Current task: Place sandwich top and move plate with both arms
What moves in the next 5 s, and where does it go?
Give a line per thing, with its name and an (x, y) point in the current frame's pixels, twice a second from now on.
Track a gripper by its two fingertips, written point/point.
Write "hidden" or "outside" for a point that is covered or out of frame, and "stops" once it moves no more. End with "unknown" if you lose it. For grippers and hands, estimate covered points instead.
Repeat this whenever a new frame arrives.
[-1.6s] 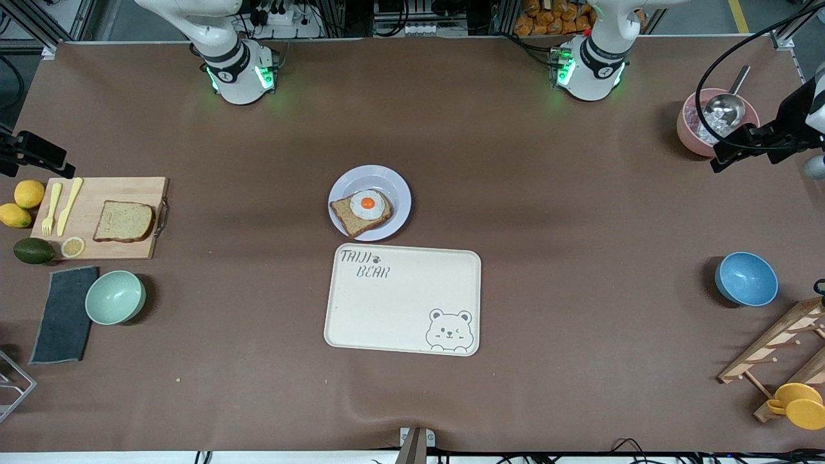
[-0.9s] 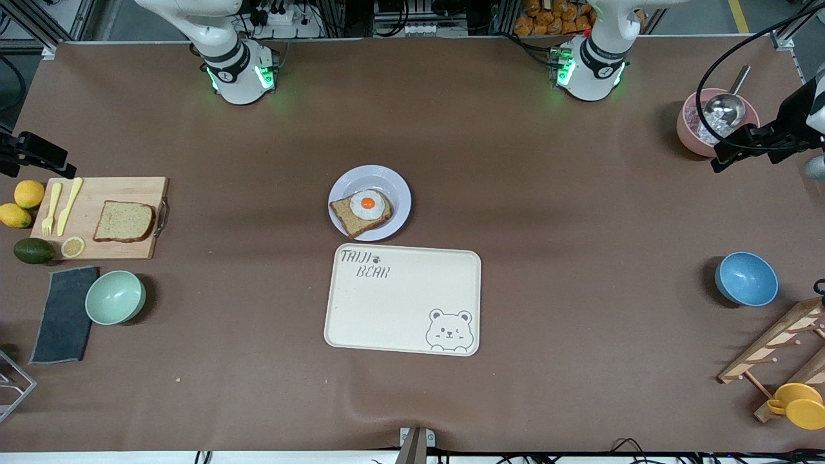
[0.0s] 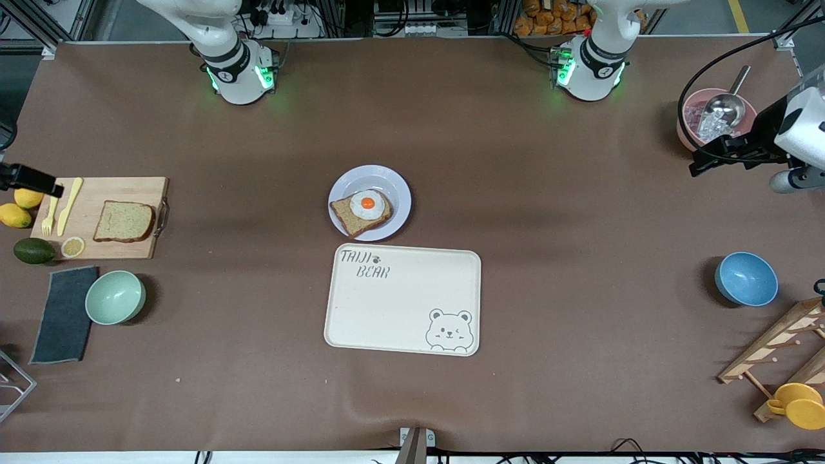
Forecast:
robot's left gripper: (694, 172)/(743, 165) (680, 182)/(727, 175) (665, 190)/(712, 185) (663, 194)/(709, 189) (655, 203)/(700, 198) (654, 206)/(699, 201) stops
robot's right gripper: (9, 186)/(60, 192) outside/(20, 206) (21, 217)/(57, 223) (50, 214)/(82, 219) (64, 217)/(94, 220) (82, 218)/(109, 219) (101, 218)/(117, 218) (103, 218)/(112, 218) (92, 217)/(93, 217) (77, 216)/(77, 216) (98, 222)/(99, 222)

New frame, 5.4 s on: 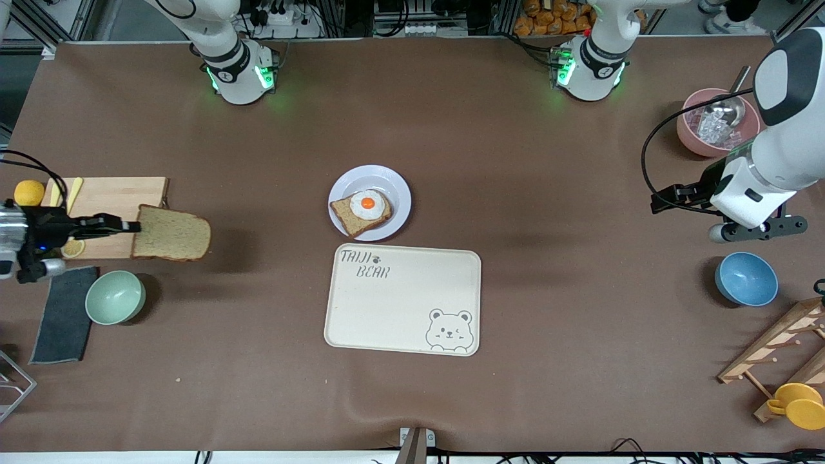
bread slice: (171, 233) (234, 221) (284, 211) (327, 204) (353, 204) stops
robot's left gripper: (655, 209)/(699, 204) (654, 210)/(698, 205) (655, 211)/(699, 205) (656, 211)/(701, 205) (656, 211)/(700, 206) (656, 212)/(700, 206) (656, 213)/(700, 207) (656, 213)/(700, 208) (643, 215)/(682, 209) (579, 234)/(610, 230) (531, 227)/(554, 235)
robot's right gripper: (136, 226)/(137, 226) (203, 223)/(204, 223) (255, 195)/(255, 194) (303, 196)/(303, 196) (330, 196)/(331, 196) (335, 198)/(336, 198) (326, 205)/(339, 199) (285, 229)/(310, 218) (205, 248)/(235, 239) (112, 229)/(149, 221) (65, 199)/(108, 196)

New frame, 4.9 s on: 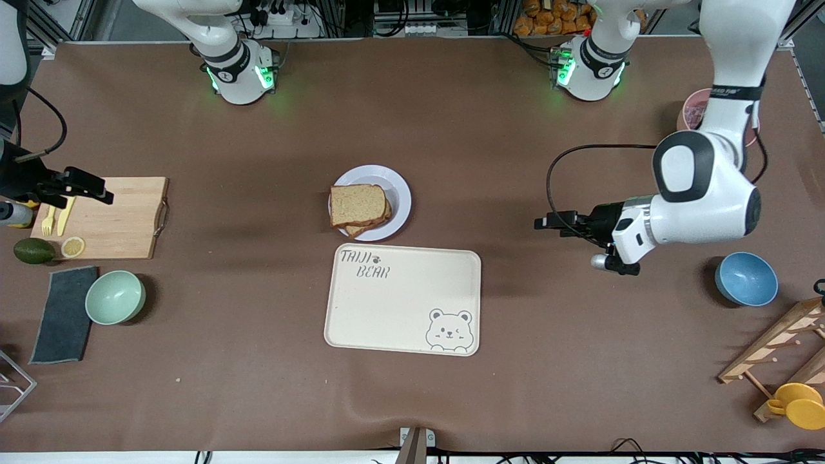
robot's left gripper: (537, 225)/(561, 232) (488, 221)/(510, 228) (458, 204)/(474, 213) (430, 201)/(441, 213) (421, 204)/(430, 215) (412, 202)/(420, 212) (406, 201)/(412, 210) (398, 203)/(404, 211) (397, 205)/(398, 207) stops
robot's right gripper: (67, 205)/(110, 200) (42, 172)/(87, 173) (27, 156)/(79, 159) (20, 155)/(72, 159) (17, 154)/(70, 159) outside/(47, 157) outside/(50, 151) stops

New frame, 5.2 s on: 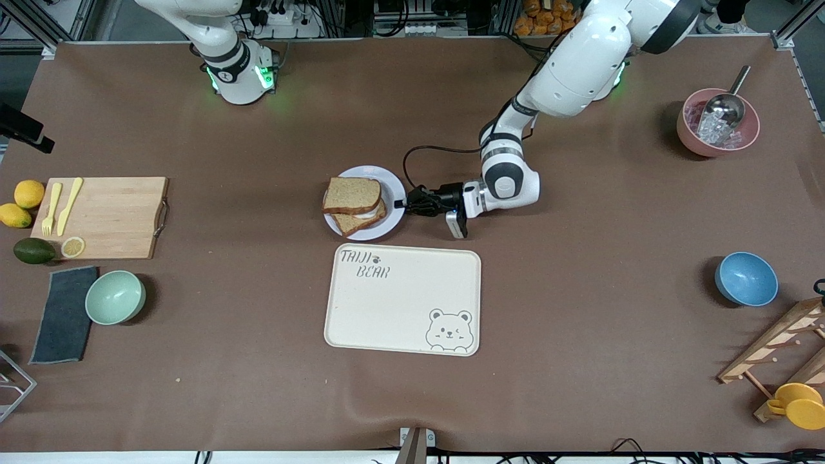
bread slice: (352, 196) (351, 189) (372, 225) (394, 264) (415, 300) (407, 297) (404, 295) (408, 299) stops
white round plate: (365, 202) (362, 196) (384, 230) (407, 267) (428, 300) stops
bread slice with fried egg: (356, 210) (355, 205) (376, 243) (398, 283) (418, 319) stops
robot's left gripper: (394, 205)/(394, 205) (394, 198)/(395, 199) (416, 225)/(416, 226) (456, 270)/(457, 270) (463, 295)/(463, 295) (451, 291)/(451, 291) (449, 290)/(449, 290) (453, 294)/(454, 295) (464, 293)/(471, 294) (498, 288)/(510, 287) (589, 271)/(611, 271)

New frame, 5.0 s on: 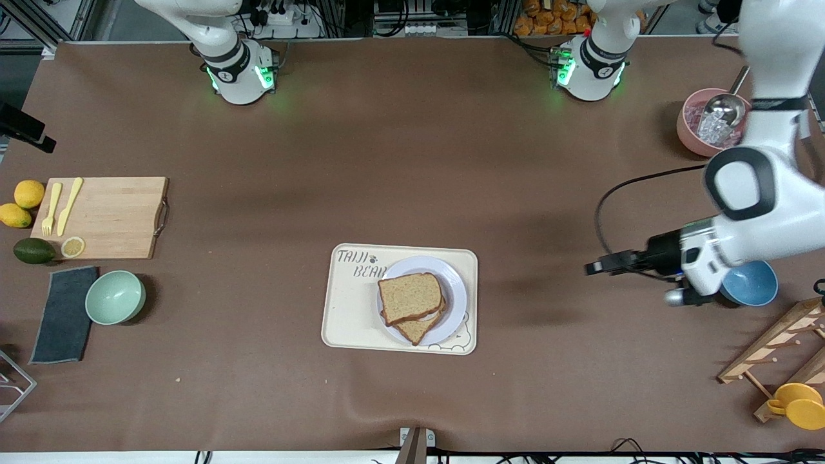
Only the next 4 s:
robot's left gripper: (583, 272)/(604, 272) (665, 227)/(708, 229) (709, 196)/(763, 196) (712, 191)/(765, 191) (706, 188)/(760, 188) stops
robot's right gripper: outside/(51, 148) outside/(51, 148) outside/(51, 147) outside/(51, 147) outside/(52, 147) (14, 138)/(68, 141) stops

